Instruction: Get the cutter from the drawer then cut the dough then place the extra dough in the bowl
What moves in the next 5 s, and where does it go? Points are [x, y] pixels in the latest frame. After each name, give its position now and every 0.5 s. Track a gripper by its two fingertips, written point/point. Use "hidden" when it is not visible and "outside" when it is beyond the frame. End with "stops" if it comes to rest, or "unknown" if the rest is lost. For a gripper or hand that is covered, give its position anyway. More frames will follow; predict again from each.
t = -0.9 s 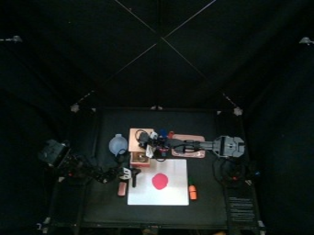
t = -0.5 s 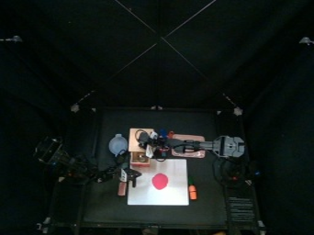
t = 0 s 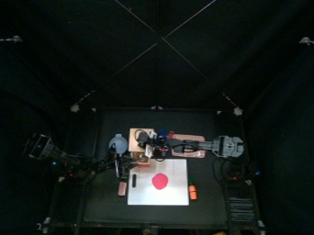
left gripper: [138, 160]/[138, 164] [130, 149]/[130, 153] [127, 146]/[128, 151] [125, 149]/[126, 154] [125, 155]/[125, 160] [124, 157]/[124, 161] stops
right gripper: [142, 141]/[141, 145] [142, 146]/[141, 150] [141, 152]/[140, 158] [141, 155]/[140, 160] stops

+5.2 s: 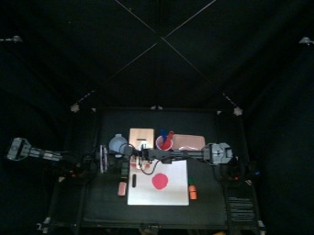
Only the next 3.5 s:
round metal cutter: hidden hidden [153, 164] [165, 172] [174, 179] [176, 180] stops
left gripper: [123, 156]/[123, 161] [123, 156]/[123, 161] [123, 156]/[123, 160] [122, 152]/[123, 157] [122, 147]/[123, 152] stops
right gripper: [139, 157]/[139, 159] [146, 159]/[145, 161] [152, 161]/[151, 164] [165, 170]/[165, 172] [174, 177]/[174, 180] [176, 178]/[176, 181] stops

